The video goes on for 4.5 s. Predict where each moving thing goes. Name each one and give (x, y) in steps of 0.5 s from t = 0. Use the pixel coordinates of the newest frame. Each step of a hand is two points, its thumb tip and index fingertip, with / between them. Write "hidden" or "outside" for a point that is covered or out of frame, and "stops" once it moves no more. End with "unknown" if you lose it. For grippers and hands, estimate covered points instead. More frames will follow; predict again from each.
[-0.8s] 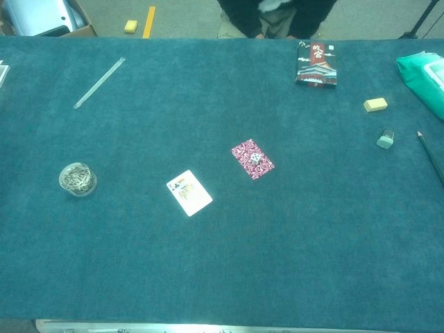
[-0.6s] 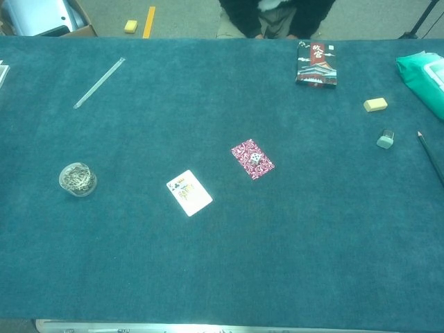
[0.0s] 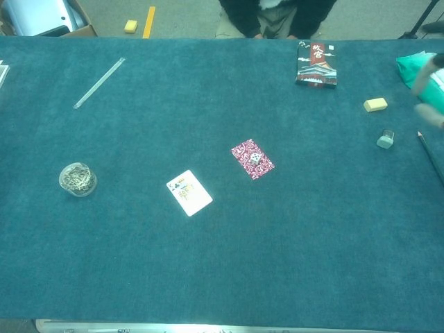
white die: (255, 159) (255, 159) (255, 159) (255, 159) (255, 158) (255, 155) (268, 139) (265, 109) (220, 94) (200, 84)
five-fingered robot hand: (417, 108)/(414, 93) (336, 126)/(331, 108) (276, 146)/(270, 128) (260, 160)/(254, 146) (257, 163)/(251, 151) (255, 161)/(250, 151) (268, 146)/(264, 136) (264, 116)/(262, 104) (260, 83)/(248, 23) (300, 95)/(285, 28)

